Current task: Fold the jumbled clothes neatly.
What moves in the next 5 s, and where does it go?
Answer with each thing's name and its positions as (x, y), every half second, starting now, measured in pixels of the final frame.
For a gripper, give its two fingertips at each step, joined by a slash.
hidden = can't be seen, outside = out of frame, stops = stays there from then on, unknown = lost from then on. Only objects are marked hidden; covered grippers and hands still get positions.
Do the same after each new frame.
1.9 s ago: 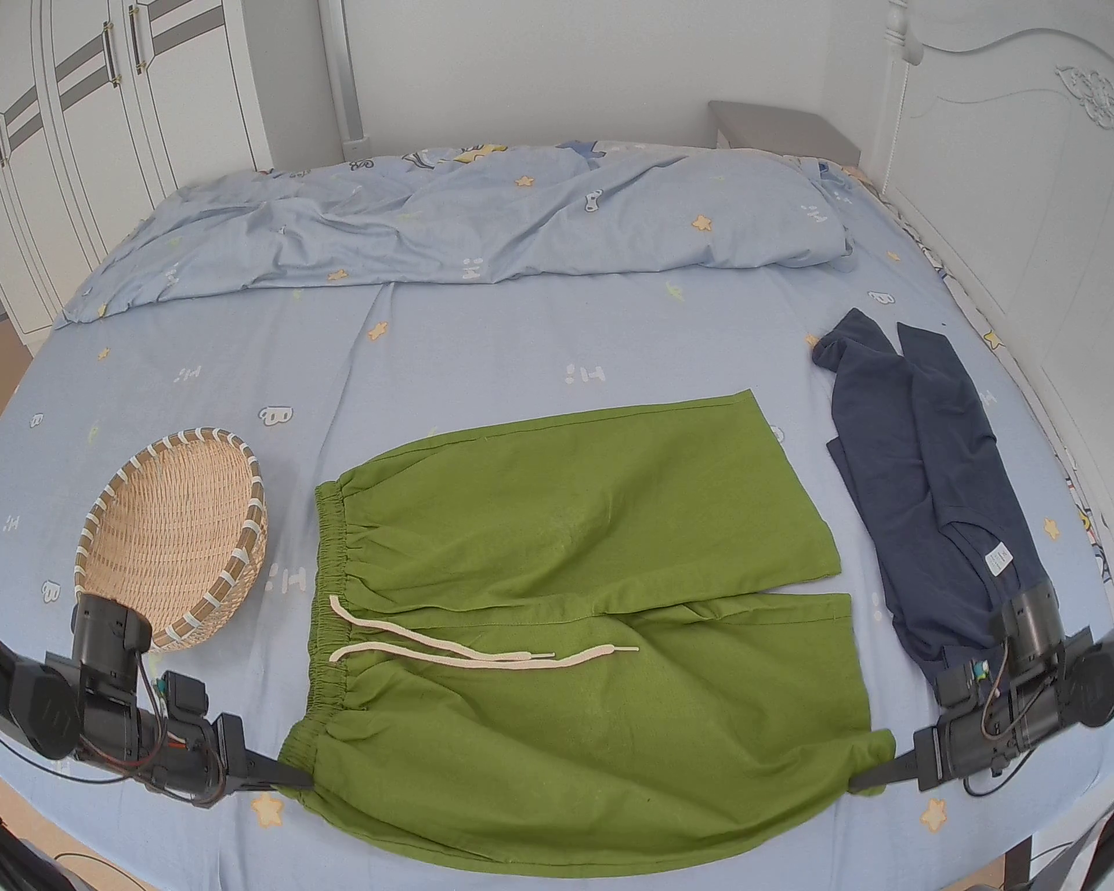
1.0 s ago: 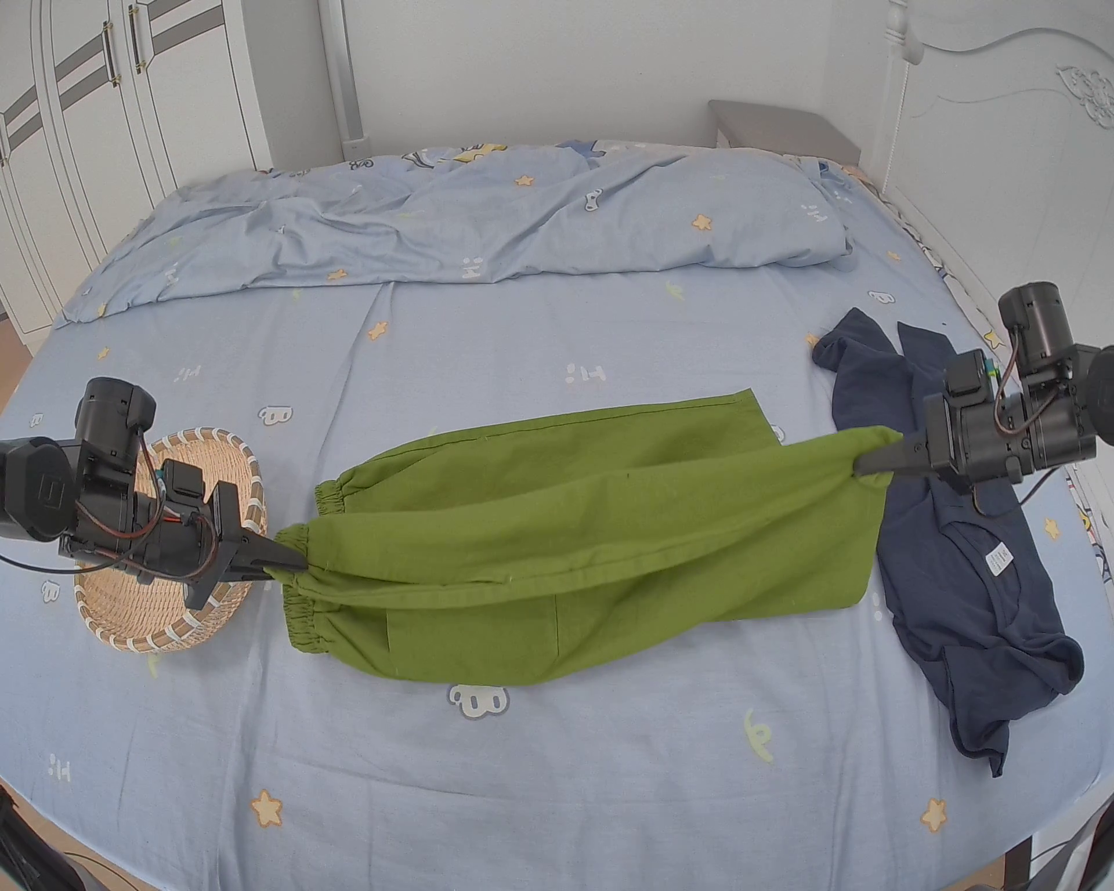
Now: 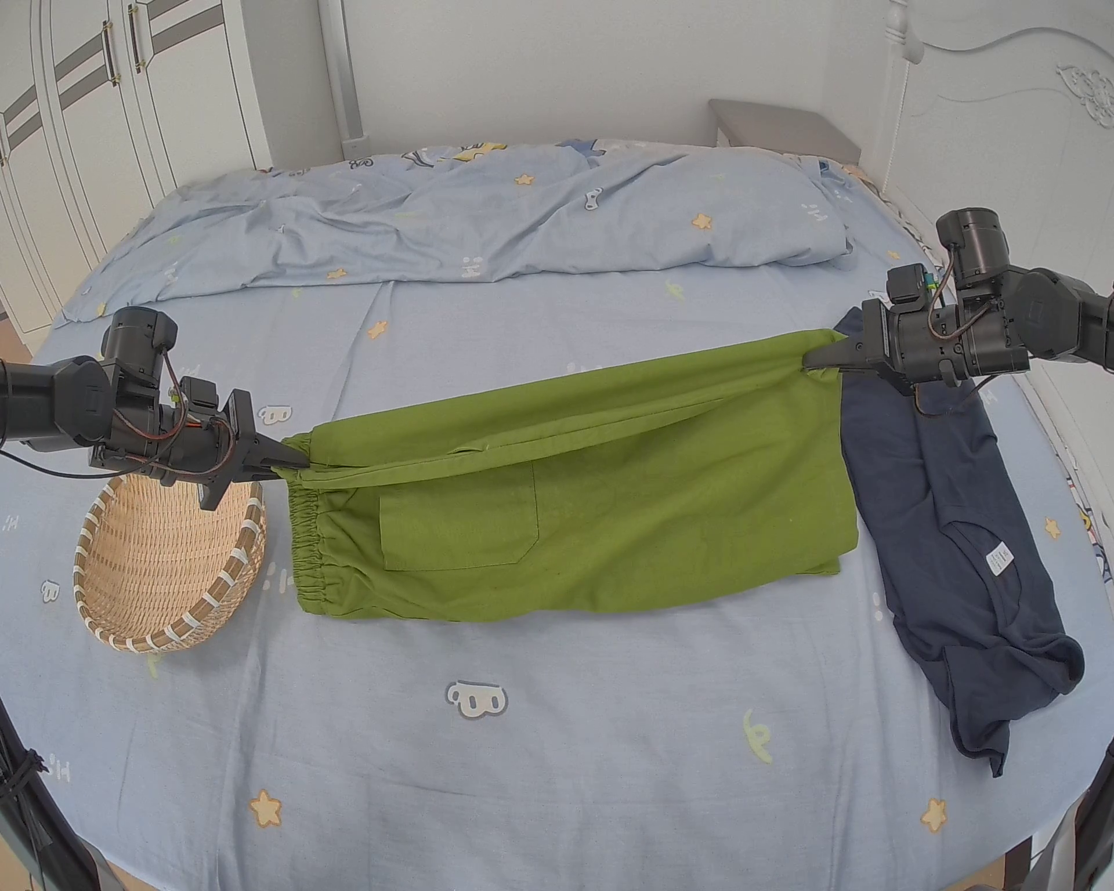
green shorts: (578, 484) (576, 495) (574, 506) (571, 513) (570, 511) (564, 499) stops
robot's left gripper: (294, 464)/(298, 457) (303, 467)/(307, 461) (308, 476)/(313, 470) (300, 493)/(340, 442) (331, 468)/(375, 410) (330, 425)/(370, 363) (325, 442)/(367, 380) (308, 542)/(358, 489) (287, 569)/(333, 524) (296, 561)/(343, 518) (325, 571)/(373, 534)
robot's right gripper: (807, 364)/(811, 367) (792, 392)/(796, 394) (781, 412)/(786, 414) (754, 416)/(799, 441) (757, 417)/(802, 443) (759, 418)/(805, 443) (748, 446)/(794, 470) (744, 481)/(788, 503) (752, 510)/(794, 532) (771, 503)/(811, 528) (769, 493)/(810, 518)

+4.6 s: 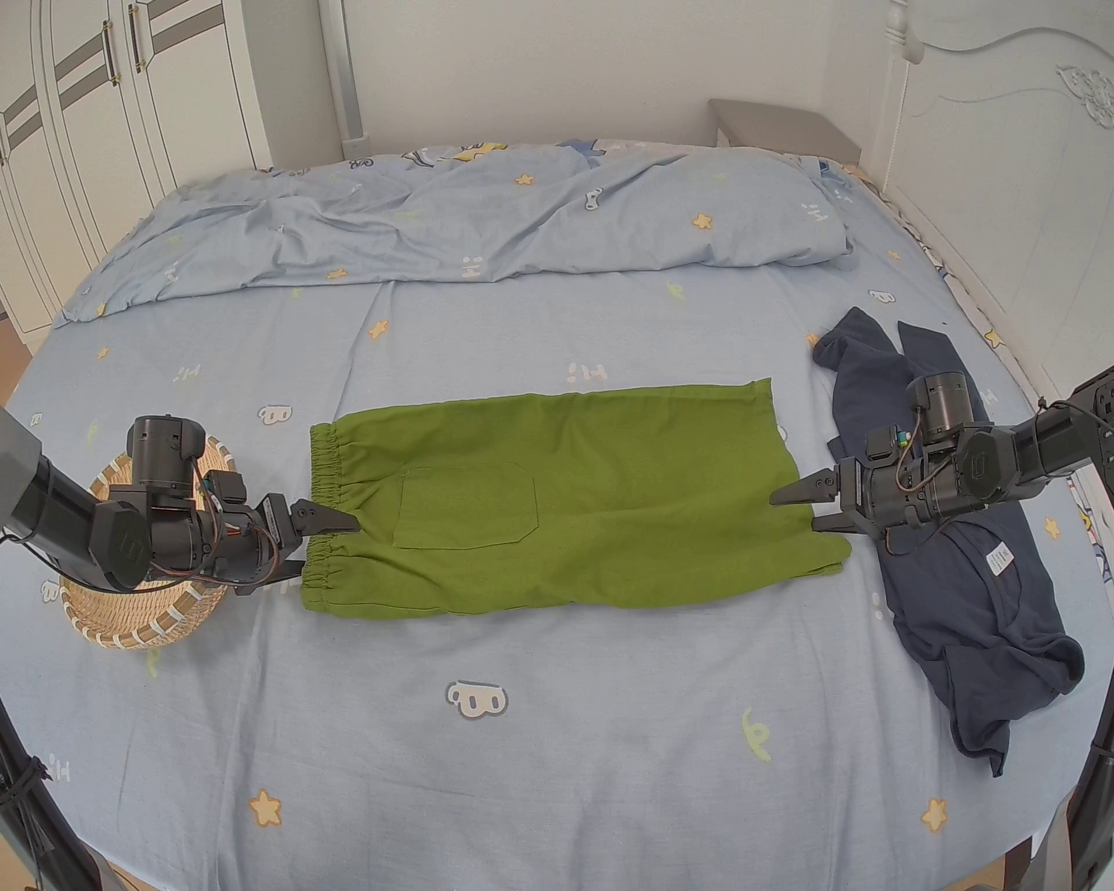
green shorts: (566, 501) (566, 501) (566, 501) (562, 501) (558, 500) (555, 500) (555, 502) (556, 501) (564, 547) (575, 626) (573, 674)
robot's left gripper: (304, 561)/(351, 520) (323, 572)/(370, 535) (323, 561)/(369, 523) (348, 535)/(354, 530) (336, 524)/(344, 518) (335, 521)/(343, 514) (336, 521)/(344, 514) (336, 521)/(343, 514) (330, 541)/(338, 534) (321, 632)/(330, 626) (306, 734)/(315, 731)
robot's right gripper: (772, 502)/(812, 527) (770, 490)/(810, 515) (766, 486)/(807, 510) (768, 482)/(808, 506) (780, 473)/(822, 497) (760, 509)/(802, 532) (748, 516)/(784, 543) (773, 526)/(777, 528) (792, 526)/(796, 529) (830, 628)/(834, 631) (840, 738)/(844, 737)

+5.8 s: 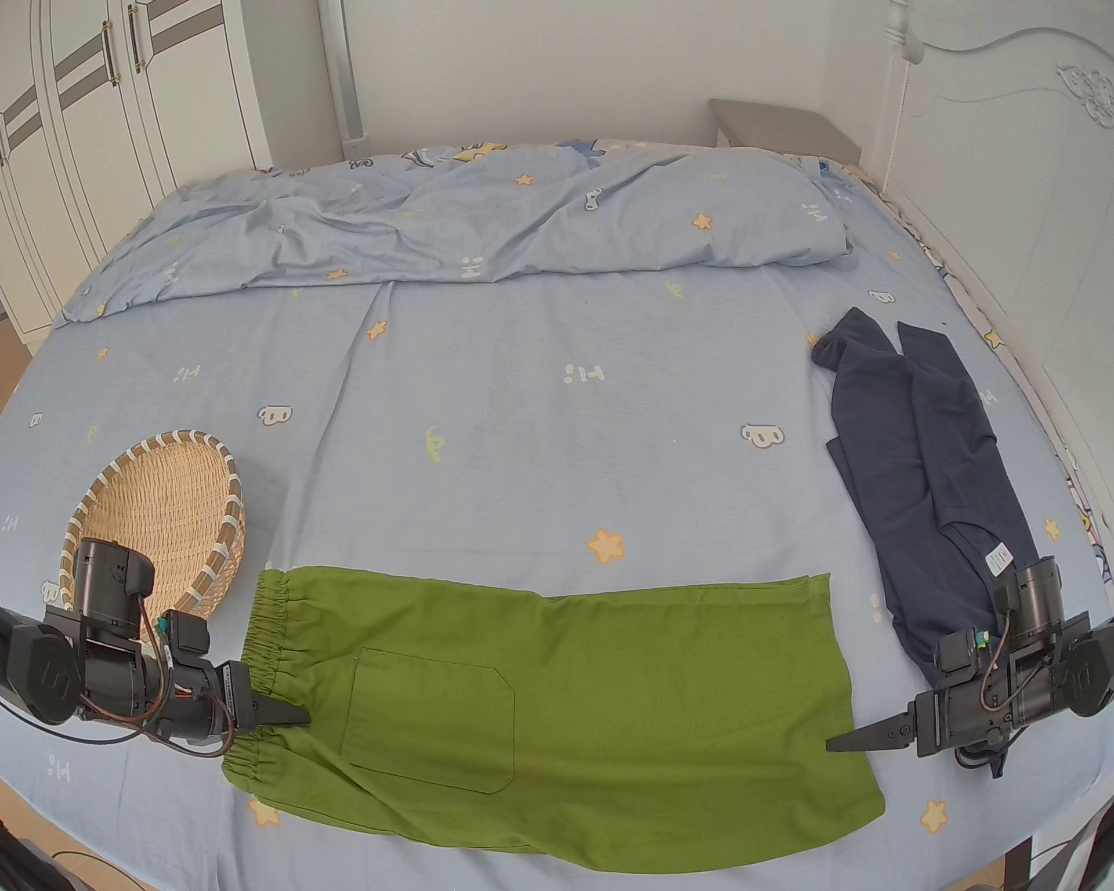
green shorts: (557, 719) (495, 720) (462, 712) (492, 707) (561, 718) (594, 728) (604, 736) stops
robot's left gripper: (291, 712)/(300, 709) (202, 665)/(211, 663) (198, 652)/(207, 651) (310, 630)/(325, 634) (517, 666)/(539, 674) (637, 698)/(660, 704) (679, 708)/(707, 713) (689, 680)/(826, 675) (505, 646)/(596, 608) (437, 707)/(499, 689) (489, 739)/(555, 735)
robot's right gripper: (824, 747)/(861, 736) (859, 647)/(906, 640) (866, 630)/(915, 622) (866, 629)/(915, 622) (863, 634)/(915, 626) (858, 638)/(910, 631) (856, 640)/(908, 634) (856, 640)/(908, 634) (863, 627)/(914, 621) (886, 606)/(933, 598) (888, 605)/(934, 595)

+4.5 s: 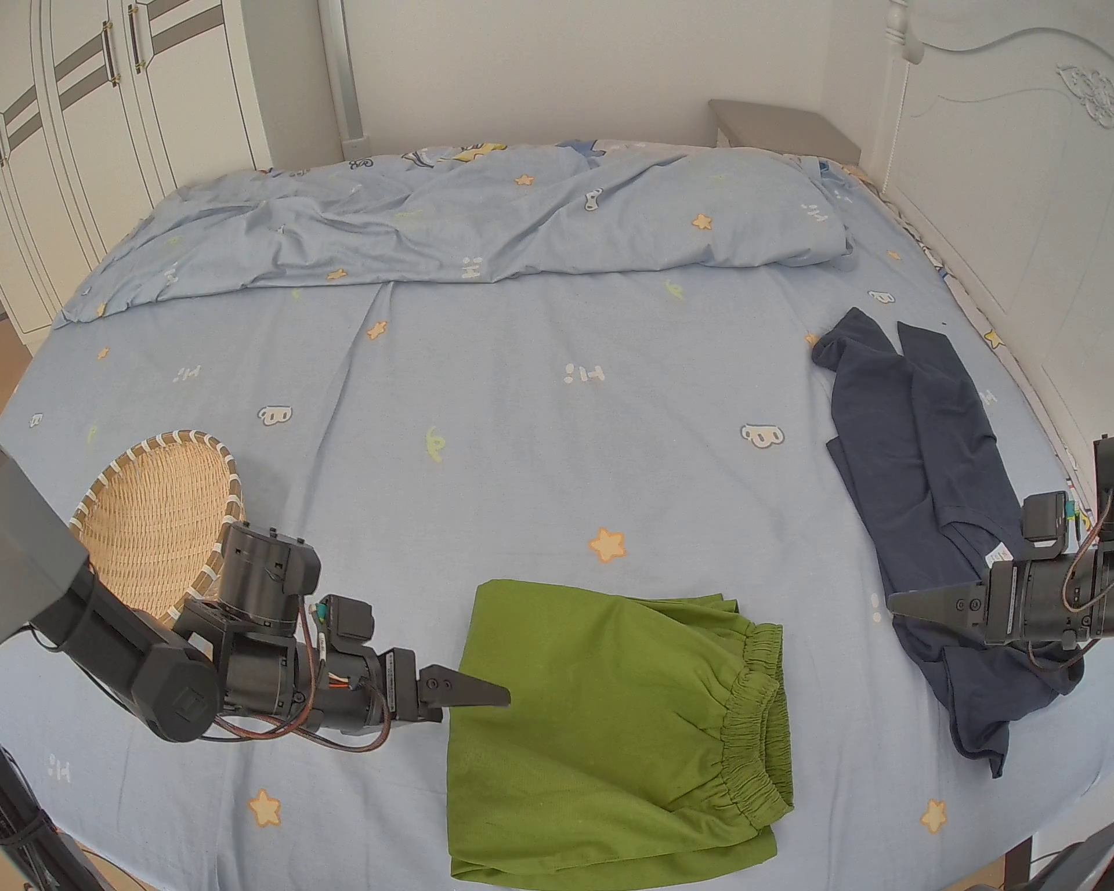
green shorts: (613, 736) (613, 736) (575, 702) (538, 668) (505, 635) (491, 608) (476, 592) (461, 592) (436, 558) (361, 468) (305, 501)
wicker basket: (153, 540) (153, 540) (153, 540) (153, 540) (159, 541) (188, 548) (217, 555) (245, 563) (268, 569) stops
robot's left gripper: (437, 707)/(499, 689) (489, 739)/(555, 735) (539, 747)/(546, 746) (503, 734)/(510, 732) (447, 577)/(454, 574) (442, 551)/(449, 548) (448, 546)/(455, 543) (452, 582)/(460, 582) (401, 519)/(409, 519) (279, 364)/(285, 362) (234, 498)/(239, 496)
robot's right gripper: (886, 606)/(933, 598) (888, 605)/(934, 595) (882, 611)/(929, 600) (886, 584)/(933, 577) (876, 553)/(923, 550) stops

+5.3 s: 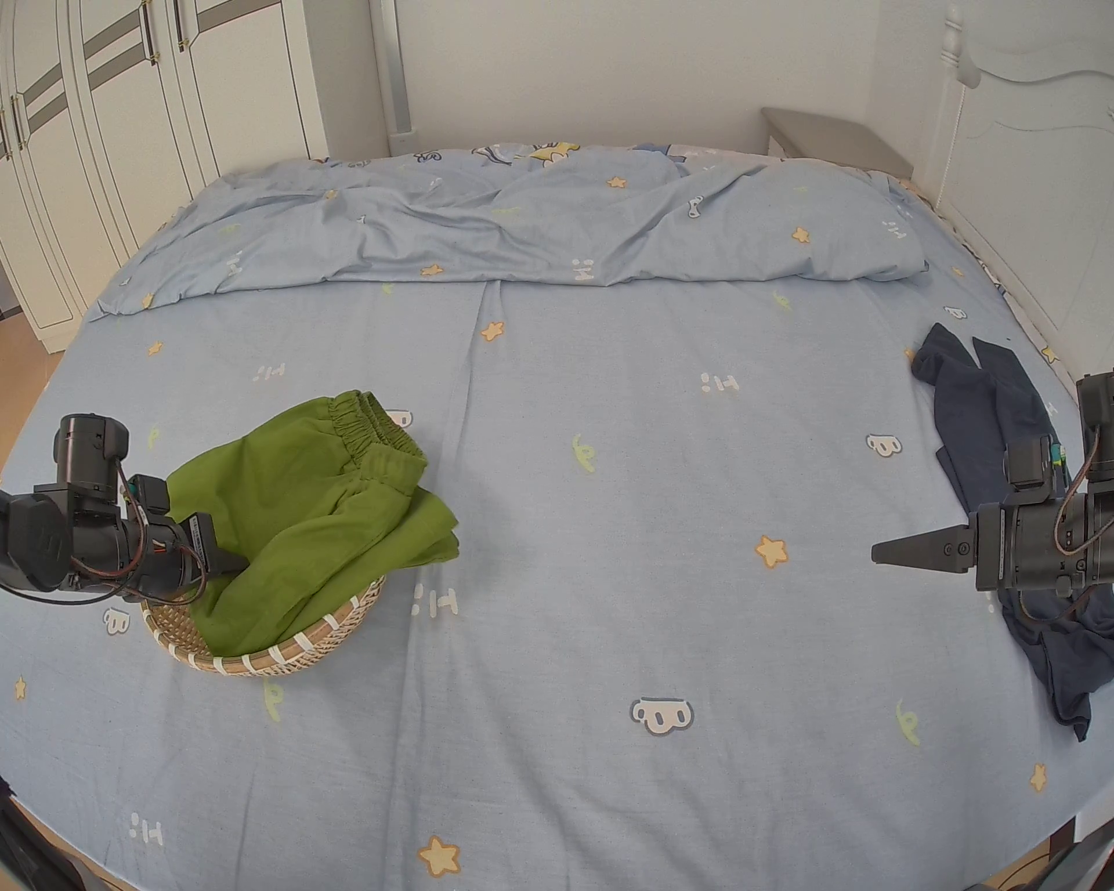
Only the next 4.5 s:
robot's left gripper: (237, 560)/(242, 558) (235, 591)/(254, 581) (176, 563)/(238, 530) (102, 522)/(170, 489) (21, 675)/(54, 665) (61, 775)/(111, 803) (40, 742)/(120, 785) stops
robot's right gripper: (870, 556)/(917, 553) (865, 566)/(913, 560) (866, 565)/(913, 559) (893, 567)/(941, 551) (998, 706)/(1030, 644) (1002, 836)/(1043, 750) (1039, 753)/(1091, 713) (1053, 742)/(1110, 707) (1051, 743)/(1109, 705) unknown

